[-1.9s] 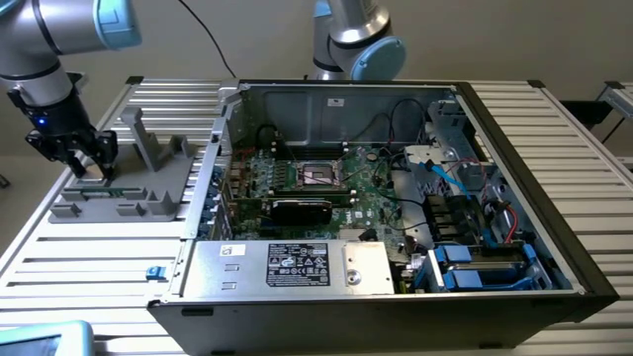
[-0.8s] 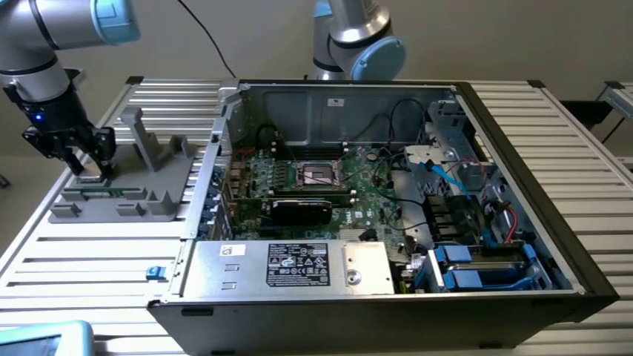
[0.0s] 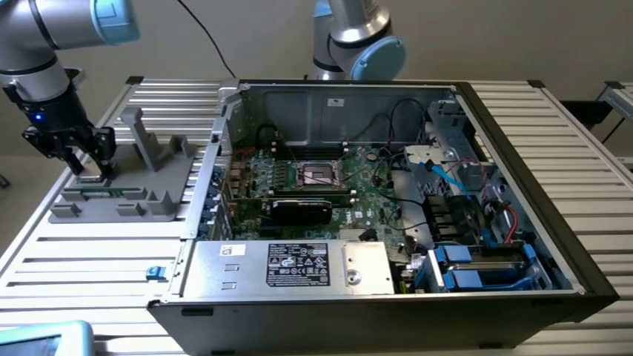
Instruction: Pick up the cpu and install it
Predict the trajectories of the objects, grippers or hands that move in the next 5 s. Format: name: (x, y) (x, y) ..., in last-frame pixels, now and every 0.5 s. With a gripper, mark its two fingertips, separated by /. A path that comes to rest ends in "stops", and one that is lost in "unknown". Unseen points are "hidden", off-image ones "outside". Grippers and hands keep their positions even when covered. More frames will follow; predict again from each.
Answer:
silver square CPU: (91, 172) (91, 172) (90, 171) (88, 166) (81, 156) (75, 148) (68, 138) (61, 129) (56, 119) (54, 108) (57, 100)
gripper: (106, 172)/(81, 171) (105, 172)/(81, 171) (106, 172)/(81, 171) (103, 167)/(77, 167) (97, 159)/(71, 158) (91, 150)/(64, 149) (85, 140)/(57, 140) (79, 131)/(50, 130) (74, 121)/(44, 120) (71, 111)/(41, 110) (74, 101)/(42, 100)

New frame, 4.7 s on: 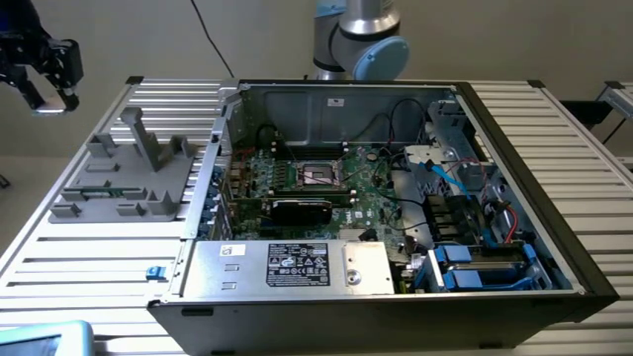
silver square CPU: (53, 104) (59, 97) (65, 90) (76, 84) (89, 82) (103, 80) (116, 79) (130, 79) (143, 78) (158, 79) (173, 79)
gripper: (72, 107)/(41, 106) (76, 98)/(43, 96) (85, 92)/(52, 90) (97, 87)/(63, 85) (110, 84)/(76, 82) (124, 83)/(90, 81) (137, 82)/(103, 81) (150, 82)/(116, 80) (165, 82)/(130, 80) (179, 82)/(145, 81) (195, 83)/(160, 81)

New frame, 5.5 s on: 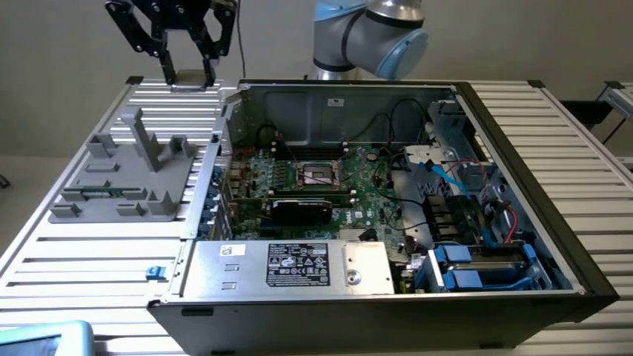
silver square CPU: (189, 80) (206, 80) (223, 80) (239, 81) (254, 82) (267, 85) (279, 88) (289, 88) (294, 88) stops
gripper: (211, 83)/(176, 82) (227, 84)/(192, 83) (243, 84)/(209, 83) (259, 85)/(225, 83) (274, 86)/(240, 85) (286, 89)/(253, 88) (298, 93)/(265, 92) (308, 93)/(276, 92) (311, 92)/(279, 91) stops

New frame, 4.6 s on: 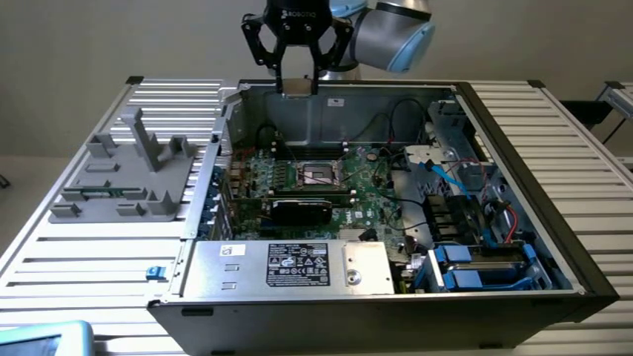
silver square CPU: (297, 88) (300, 89) (304, 89) (308, 87) stops
gripper: (313, 91)/(282, 91) (315, 92)/(285, 91) (319, 91)/(289, 91) (323, 90)/(294, 89) stops

